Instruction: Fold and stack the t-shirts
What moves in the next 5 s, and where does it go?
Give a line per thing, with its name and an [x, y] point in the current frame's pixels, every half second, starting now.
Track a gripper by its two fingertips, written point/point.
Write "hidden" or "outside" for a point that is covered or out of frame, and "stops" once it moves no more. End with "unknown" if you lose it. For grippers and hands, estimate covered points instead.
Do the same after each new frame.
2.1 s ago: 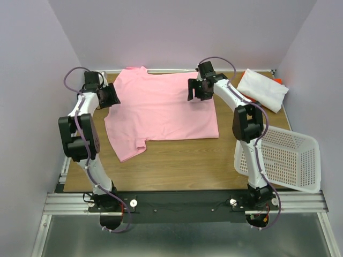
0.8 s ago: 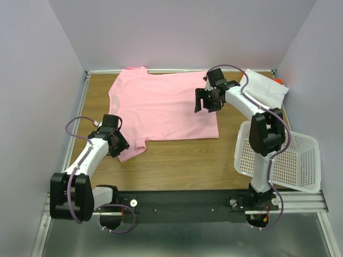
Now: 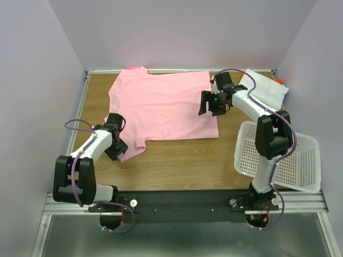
robot's left gripper: [117, 159]/[123, 153] [120, 158]/[121, 156] [122, 158]/[122, 158] [121, 154]/[121, 154] [120, 153]/[120, 153] [120, 153]/[120, 153] [120, 153]/[120, 153] [120, 153]/[120, 153] [117, 146]/[117, 146] [117, 141]/[117, 141] [121, 121]/[121, 121]
robot's right gripper: [200, 114]/[212, 115] [203, 114]/[215, 116] [205, 115]/[217, 117] [211, 127]/[222, 128] [213, 132]/[223, 133] [216, 135]/[222, 136] [216, 136]/[222, 137] [217, 138]/[219, 138] [220, 144]/[220, 144] [224, 143]/[224, 143] [221, 127]/[221, 127]

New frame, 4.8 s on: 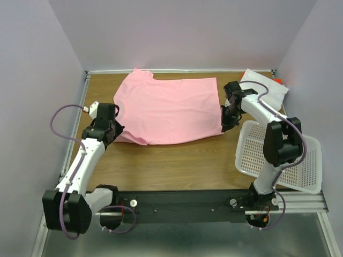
pink t-shirt: [165, 110] [166, 106] [166, 103] [166, 102] [166, 102] [166, 102] [166, 102] [166, 103] [167, 109] [167, 114] [167, 119]
robot's left gripper: [119, 129]/[119, 129] [123, 107]/[123, 107] [125, 94]/[125, 94] [124, 96]/[124, 96] [123, 92]/[127, 90] [125, 94]/[133, 90] [138, 105]/[146, 102] [139, 112]/[146, 109] [138, 120]/[144, 116] [137, 130]/[143, 125] [138, 110]/[145, 106]
robot's right gripper: [223, 131]/[223, 131] [218, 119]/[218, 119] [216, 107]/[216, 107] [218, 107]/[218, 107] [217, 106]/[220, 106] [213, 101]/[224, 103] [207, 103]/[217, 106] [206, 112]/[216, 115] [208, 121]/[219, 125] [211, 131]/[222, 135] [206, 113]/[217, 117]

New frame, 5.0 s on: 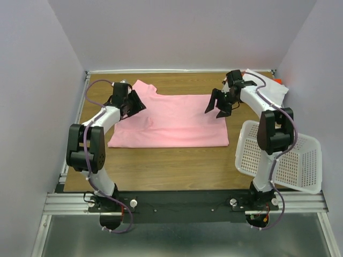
pink t-shirt: [167, 119] [168, 122] [169, 131] [169, 135] stops
robot's left gripper: [139, 111]/[145, 107] [140, 120]/[146, 117] [138, 132]/[144, 128] [135, 134]/[142, 130] [135, 106]/[141, 103] [137, 94]/[144, 92] [139, 92]/[145, 90] [139, 91]/[145, 89] [136, 92]/[141, 90] [136, 92]/[139, 91] [136, 92]/[138, 91]
robot's right gripper: [206, 113]/[216, 117] [206, 120]/[216, 124] [209, 132]/[220, 136] [210, 136]/[221, 140] [211, 108]/[221, 112] [217, 108]/[226, 110] [221, 107]/[228, 109] stops

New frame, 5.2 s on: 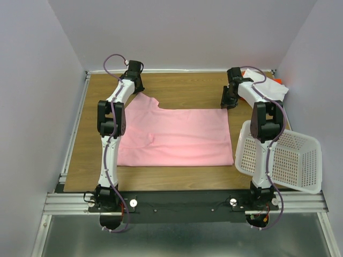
pink t-shirt: [169, 135] [169, 135] [169, 135] [169, 135] [169, 135] [169, 135] [170, 133] [170, 126] [170, 114] [168, 111] [169, 114]
robot's left gripper: [136, 92]/[138, 91] [135, 92]/[139, 91] [136, 92]/[139, 91] [137, 92]/[140, 91] [137, 92]/[140, 92] [139, 93]/[139, 93] [140, 91]/[140, 91] [136, 83]/[136, 83] [134, 64]/[134, 64] [131, 71]/[131, 71] [130, 92]/[130, 92]
robot's right gripper: [222, 108]/[226, 109] [221, 108]/[226, 109] [221, 108]/[226, 109] [221, 108]/[226, 109] [221, 108]/[226, 109] [221, 108]/[225, 109] [223, 105]/[223, 105] [221, 96]/[221, 96] [219, 83]/[219, 83] [219, 88]/[219, 88] [222, 90]/[222, 90]

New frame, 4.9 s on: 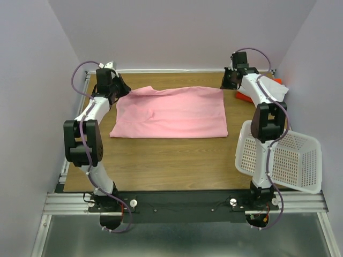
pink t-shirt: [169, 114] [169, 117] [169, 119] [169, 120] [169, 120] [169, 120] [169, 120] [170, 120] [172, 122] stops
robot's left gripper: [130, 89]/[130, 89] [126, 97]/[126, 97] [124, 107]/[124, 107] [121, 106]/[121, 106] [120, 118]/[122, 116] [128, 111]/[133, 109] [143, 107]/[147, 105] [151, 114]/[155, 112] [155, 117]/[160, 116] [158, 117]/[163, 116] [161, 116]/[166, 115]
robot's right gripper: [221, 88]/[221, 88] [222, 100]/[222, 100] [222, 103]/[222, 103] [223, 106]/[223, 106] [222, 112]/[227, 113] [213, 97]/[220, 99] [206, 107]/[212, 108] [207, 111]/[212, 112] stops

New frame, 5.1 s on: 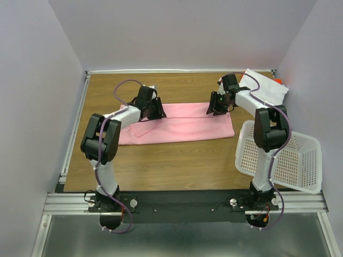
robot's left gripper: [161, 117]/[166, 116] [161, 121]/[166, 120] [167, 105]/[172, 104] [154, 125]/[159, 123] [149, 118]/[153, 117] [151, 105]/[155, 105] [148, 94]/[153, 93] [144, 110]/[148, 110] [147, 106]/[152, 105] [160, 99]/[164, 99] [165, 96]/[169, 96]
robot's right gripper: [207, 114]/[213, 115] [207, 114]/[213, 115] [207, 106]/[213, 107] [207, 109]/[213, 110] [208, 113]/[214, 114] [204, 128]/[210, 129] [193, 142]/[200, 142] [195, 146]/[202, 145] [190, 155]/[197, 154] [179, 158]/[186, 156] [175, 158]/[182, 157]

